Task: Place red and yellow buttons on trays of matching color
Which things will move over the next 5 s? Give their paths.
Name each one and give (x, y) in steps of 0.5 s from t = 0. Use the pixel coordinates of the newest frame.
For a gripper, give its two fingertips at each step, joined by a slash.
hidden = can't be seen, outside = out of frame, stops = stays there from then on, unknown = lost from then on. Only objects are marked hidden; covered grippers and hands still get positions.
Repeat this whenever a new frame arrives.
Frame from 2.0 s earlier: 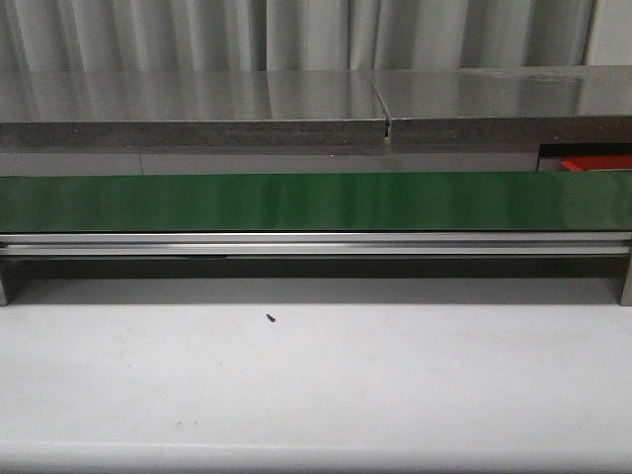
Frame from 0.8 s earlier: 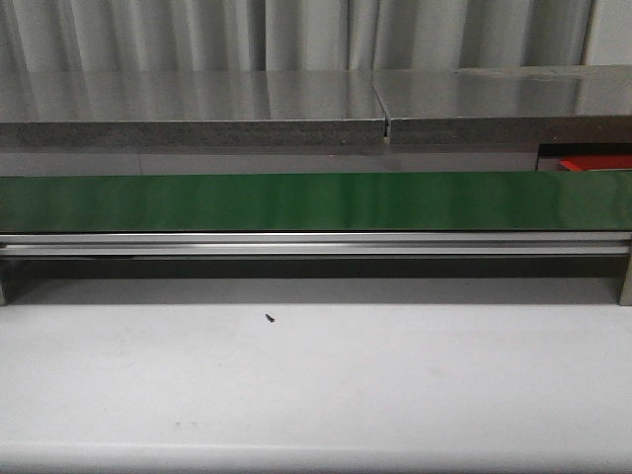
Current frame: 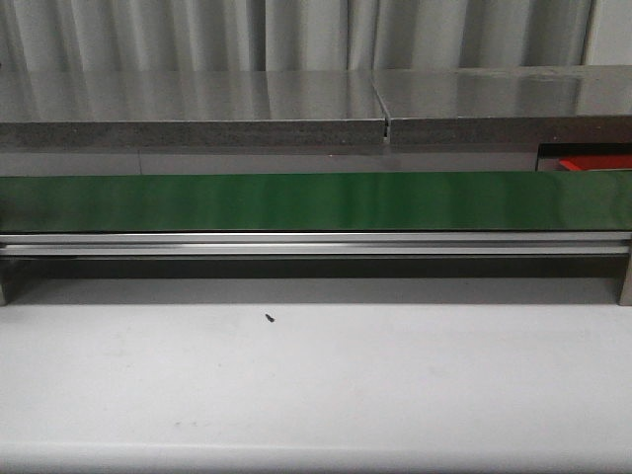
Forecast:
yellow push button: hidden (3, 171) (37, 169) (71, 169) (104, 169) (139, 169) (175, 168) (212, 168) (247, 168) (282, 168) (318, 167)

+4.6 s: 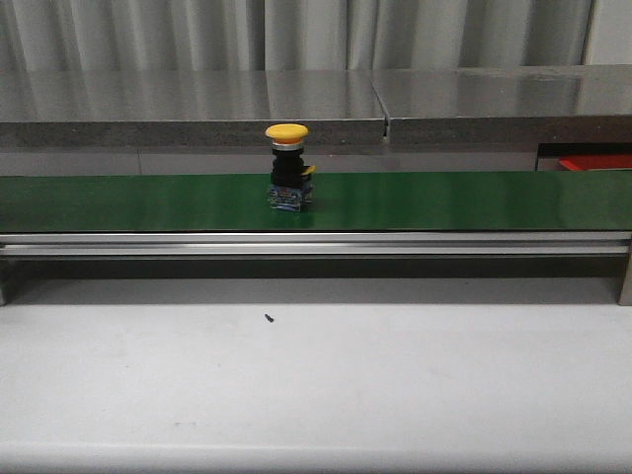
yellow push button: (289, 168) (325, 167) (363, 167) (400, 166) (436, 166) (472, 166) (509, 165) (547, 164) (586, 164) (609, 164) (628, 164)
red push button: hidden hidden (9, 170) (27, 170) (59, 170) (93, 169) (127, 169) (163, 169) (199, 169) (234, 168) (270, 168)
robot's right gripper: outside outside outside outside outside outside outside outside (610, 87)/outside (591, 139)/outside outside

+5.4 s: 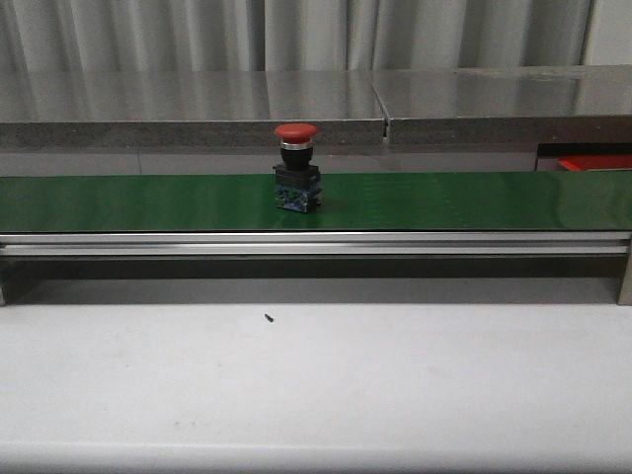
red push button: (297, 168) (335, 167) (372, 167) (410, 167) (449, 166) (489, 166) (529, 168) (582, 148) hidden hidden hidden
robot's right gripper: outside outside outside outside outside (582, 139)/outside (514, 141)/(564, 136) (551, 155)/(583, 153) outside outside outside

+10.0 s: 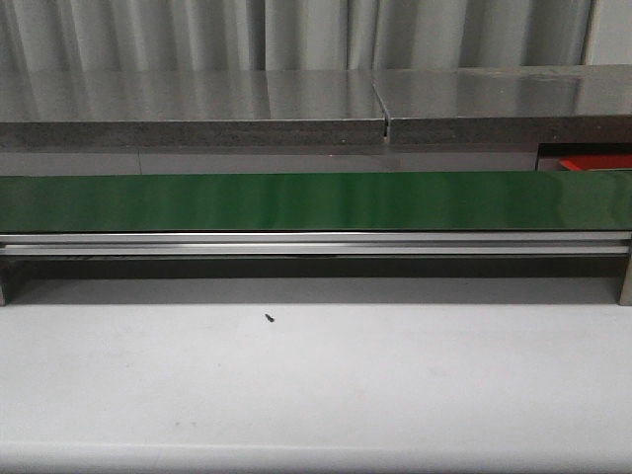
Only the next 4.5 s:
yellow push button: hidden hidden hidden hidden hidden hidden hidden (5, 169) (23, 168) (55, 168)

